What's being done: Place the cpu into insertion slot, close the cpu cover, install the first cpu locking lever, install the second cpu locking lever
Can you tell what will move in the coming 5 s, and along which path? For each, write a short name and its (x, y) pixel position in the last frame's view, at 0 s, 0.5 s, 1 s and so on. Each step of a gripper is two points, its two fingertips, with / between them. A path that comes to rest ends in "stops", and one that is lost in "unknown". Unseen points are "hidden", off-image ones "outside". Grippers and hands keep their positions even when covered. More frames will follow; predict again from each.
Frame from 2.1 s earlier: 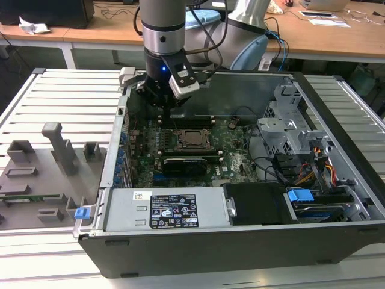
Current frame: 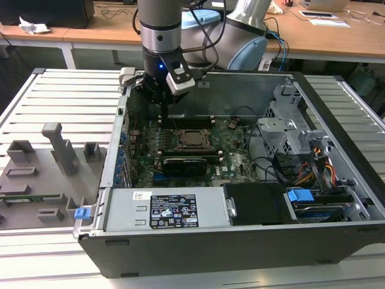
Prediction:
metal CPU locking lever: (174, 123) (174, 123) (174, 123) (175, 123) (176, 123) (180, 123) (183, 124) (187, 124) (190, 125) stops
gripper: (165, 116)/(165, 116) (165, 116)/(165, 116) (165, 116)/(165, 116) (167, 115)/(167, 115) (171, 115)/(170, 115) (174, 115)/(174, 115) (177, 116)/(177, 116) (179, 116)/(178, 116) stops

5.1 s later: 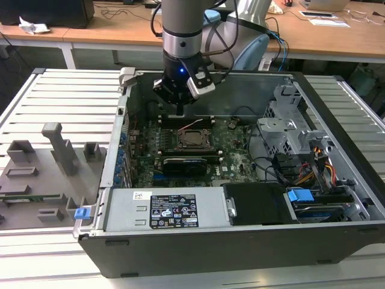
gripper: (180, 115)/(180, 115) (183, 117)/(183, 117) (189, 118)/(189, 118) (191, 121)/(190, 121) (192, 121)/(192, 121) (193, 121)/(192, 121) (193, 122)/(193, 122) (194, 123)/(193, 123) (195, 123)/(194, 123) stops

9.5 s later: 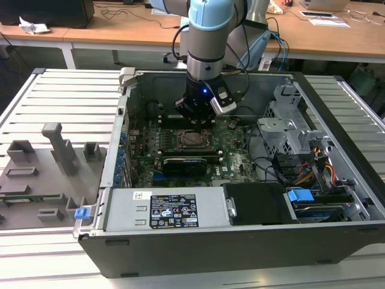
gripper: (198, 130)/(197, 130) (198, 126)/(198, 126) (198, 126)/(198, 126) (198, 127)/(198, 127) (199, 128)/(198, 128) (199, 129)/(199, 129) (199, 129)/(199, 129) (200, 124)/(199, 124) (200, 119)/(200, 119) (201, 122)/(201, 122) (201, 125)/(201, 125)

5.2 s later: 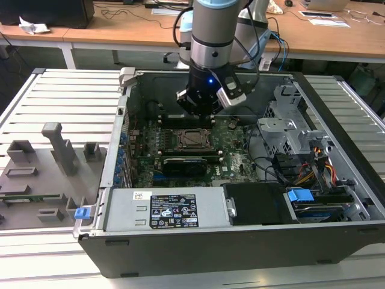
gripper: (201, 126)/(201, 126) (201, 129)/(201, 129) (201, 133)/(201, 133) (202, 137)/(202, 137) (202, 140)/(202, 140) (194, 142)/(194, 142) (188, 143)/(188, 143) (186, 144)/(186, 144) (183, 146)/(183, 146) (182, 147)/(182, 147) (181, 148)/(181, 148)

